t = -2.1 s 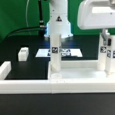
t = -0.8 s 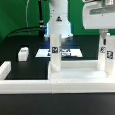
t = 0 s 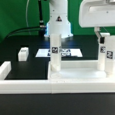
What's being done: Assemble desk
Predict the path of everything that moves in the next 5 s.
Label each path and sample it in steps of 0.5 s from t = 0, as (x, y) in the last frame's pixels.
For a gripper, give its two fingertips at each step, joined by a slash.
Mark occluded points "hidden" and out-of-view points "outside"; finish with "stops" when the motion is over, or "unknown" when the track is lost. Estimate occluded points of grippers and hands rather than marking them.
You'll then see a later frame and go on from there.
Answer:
gripper: (105, 43)/outside (103, 44)/outside (103, 44)/outside (107, 44)/outside (107, 44)/outside (107, 45)/outside (108, 45)/outside (111, 45)/outside (110, 45)/outside (107, 46)/outside (104, 46)/outside

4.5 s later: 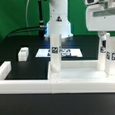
gripper: (107, 46)/outside (104, 46)/outside (103, 46)/outside (106, 46)/outside (109, 46)/outside (107, 46)/outside (109, 46)/outside (105, 46)/outside (104, 47)/outside (103, 48)/outside (106, 48)/outside

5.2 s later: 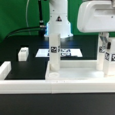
gripper: (109, 48)/outside (108, 48)/outside (108, 48)/outside (109, 48)/outside (108, 48)/outside (105, 48)/outside (104, 48)/outside (103, 49)/outside (109, 49)/outside (108, 49)/outside (111, 49)/outside

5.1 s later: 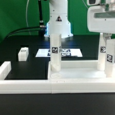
gripper: (112, 49)/outside (108, 48)/outside (102, 48)/outside (105, 49)/outside (108, 50)/outside (110, 50)/outside (111, 50)/outside (109, 50)/outside (109, 49)/outside (111, 49)/outside (111, 48)/outside

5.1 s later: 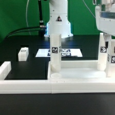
white desk leg: (112, 58) (112, 58) (112, 58) (112, 58) (110, 58) (106, 58) (107, 58) (109, 57) stops
white desk top: (83, 73) (83, 73) (83, 73) (83, 73) (81, 72) (78, 70) (79, 71) stops
gripper: (110, 48)/outside (107, 47)/outside (105, 48)/outside (104, 49)/outside (109, 49)/outside (102, 49)/(113, 50) (96, 40)/outside (66, 19)/(93, 18) (45, 28)/(70, 27) (33, 33)/(57, 33) (9, 38)/(32, 38)

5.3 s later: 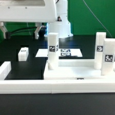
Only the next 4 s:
gripper: (10, 38)/(32, 38) (2, 51)/(22, 52) (0, 55)/(17, 56) (7, 56)/(23, 57) (11, 55)/(26, 56) (12, 52)/(27, 52) (11, 51)/(27, 50) (12, 54)/(28, 56) (13, 54)/(28, 54)

